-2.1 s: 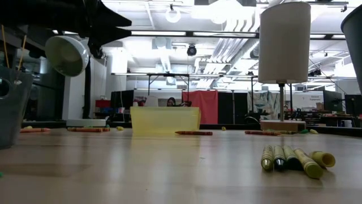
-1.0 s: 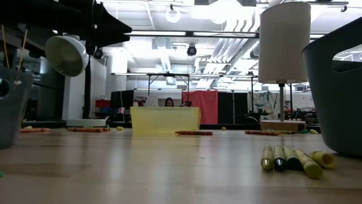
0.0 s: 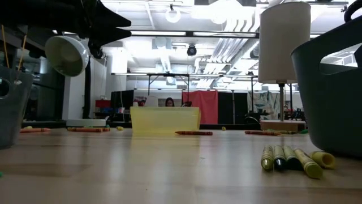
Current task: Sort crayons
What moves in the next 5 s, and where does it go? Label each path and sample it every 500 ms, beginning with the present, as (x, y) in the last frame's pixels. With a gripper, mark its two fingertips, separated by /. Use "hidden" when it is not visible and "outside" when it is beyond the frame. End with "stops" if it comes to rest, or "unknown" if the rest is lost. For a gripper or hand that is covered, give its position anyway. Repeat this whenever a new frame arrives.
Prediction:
dark crayon with yellow-green wrapper: hidden hidden hidden hidden (244, 43) (196, 64) (178, 65) (162, 63) (158, 58) (157, 62) (152, 76)
robot's left gripper: (132, 34)/(132, 25) (132, 31)/(132, 22) (125, 10)/outside (129, 9)/outside (147, 30)/(144, 22) (156, 57)/(155, 53) (158, 55)/(156, 49) (158, 60)/(157, 56) (162, 50)/(162, 45) (162, 55)/(162, 55) (164, 83)/(164, 82)
robot's right gripper: outside outside outside outside (227, 57)/(227, 57) (198, 67)/(198, 67) (176, 79)/(176, 79) (160, 68)/(160, 68) (157, 63)/(157, 63) (158, 65)/(160, 66) (187, 81)/(190, 81)

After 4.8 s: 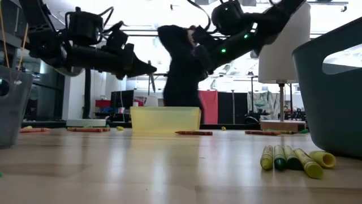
red crayon: (194, 133) (194, 133) (194, 133) (194, 133) (194, 133) (194, 133) (196, 133) (200, 122) (188, 66) (169, 27) (166, 27)
robot's left gripper: (156, 71)/(156, 71) (174, 102)/(174, 102) (166, 111)/(167, 111) (164, 89)/(168, 89) (157, 56)/(158, 54) (151, 44)/(151, 40) (151, 43)/(151, 40) (137, 48)/(140, 46) (139, 47)/(140, 41) (155, 39)/(154, 33) (165, 31)/(164, 24)
robot's right gripper: (175, 78)/(179, 79) (195, 81)/(199, 82) (203, 75)/(204, 77) (210, 81)/(211, 83) (216, 125)/(213, 122) (206, 135)/(207, 130) (210, 145)/(211, 144) (219, 132)/(219, 132) (194, 67)/(194, 67) (173, 37)/(173, 37) (171, 37)/(171, 37)

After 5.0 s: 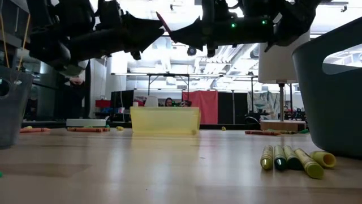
red crayon: (166, 27) (165, 27) (165, 29) (169, 42) (171, 54) hidden hidden hidden hidden hidden hidden
robot's left gripper: (165, 31)/(164, 24) (167, 26)/(166, 19) (167, 28)/(166, 21) (168, 30)/(169, 26) (161, 33)/(163, 29) (150, 34)/(153, 30) (149, 40)/(151, 36) (149, 43)/(151, 39) (155, 75)/(160, 73) (162, 104)/(167, 103) (159, 118)/(163, 119)
robot's right gripper: (171, 37)/(171, 37) (170, 37)/(170, 37) (170, 39)/(170, 39) (174, 50)/(174, 50) (182, 74)/(182, 74) (186, 102)/(186, 102) (186, 108)/(186, 108) (182, 107)/(185, 107) (187, 73)/(188, 78) (202, 44)/(201, 51) (204, 47)/(203, 53)

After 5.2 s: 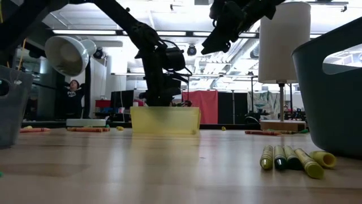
yellow plastic bin: (165, 121) (165, 121) (165, 121) (165, 121) (164, 121) (161, 121) (158, 121) stops
dark crayon with yellow-green wrapper: hidden hidden hidden hidden hidden hidden (166, 57) (170, 48) (176, 34) (178, 32) (180, 30)
robot's left gripper: (160, 119)/(164, 120) (158, 119)/(162, 120) (157, 126)/(158, 128) (156, 129)/(157, 131) (157, 128)/(157, 128) (169, 103)/(169, 103) (177, 66)/(177, 66) (173, 32)/(173, 32) (179, 22)/(179, 22) (179, 20)/(179, 20) (181, 15)/(181, 15)
robot's right gripper: (203, 47)/(202, 53) (202, 46)/(202, 52) (202, 45)/(201, 52) (202, 45)/(201, 52) (202, 45)/(201, 52) (202, 45)/(201, 51) (205, 59)/(203, 65) (188, 47)/(187, 55) (177, 38)/(179, 46) (176, 37)/(177, 43) (177, 39)/(177, 42)

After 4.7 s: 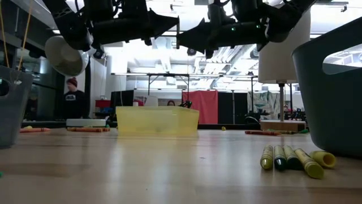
dark crayon with yellow-green wrapper: (178, 32) (181, 29) (181, 31) (197, 47) (281, 44) (316, 46) (275, 44) (242, 38) (219, 35) (196, 40) (174, 75)
robot's left gripper: (179, 21)/(179, 21) (182, 17)/(182, 17) (182, 20)/(182, 20) (170, 43)/(172, 41) (154, 62)/(156, 59) (157, 56)/(159, 54) (159, 59)/(162, 57) (160, 48)/(163, 48) (156, 60)/(160, 56) (155, 22)/(158, 19) (147, 35)/(150, 31)
robot's right gripper: (177, 38)/(177, 42) (177, 38)/(177, 42) (178, 41)/(178, 42) (198, 58)/(198, 58) (296, 78)/(295, 78) (332, 72)/(332, 72) (293, 52)/(293, 52) (230, 58)/(230, 58) (212, 35)/(213, 35) (191, 52)/(191, 52) (162, 99)/(162, 99)

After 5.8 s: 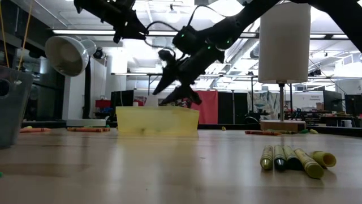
yellow plastic bin: (157, 121) (157, 121) (157, 121) (157, 121) (154, 121) (154, 121) (154, 120) (153, 119) (152, 119) stops
dark crayon with yellow-green wrapper: (139, 131) (138, 131) (137, 131) (137, 131) (133, 131) (133, 131) (132, 130) (129, 129) (126, 129) (123, 130) (121, 130)
robot's left gripper: (146, 38)/(148, 34) (160, 50)/(162, 46) (174, 107)/(172, 109) (177, 124)/(176, 126) (175, 123)/(174, 125) (181, 117)/(182, 117) (179, 124)/(179, 124) (172, 126)/(172, 127) (178, 115)/(178, 116) (180, 124)/(179, 125) (166, 130)/(165, 130)
robot's right gripper: (156, 93)/(163, 102) (203, 48)/(209, 55) (211, 35)/(217, 42) (207, 38)/(212, 45) (205, 34)/(210, 42) stops

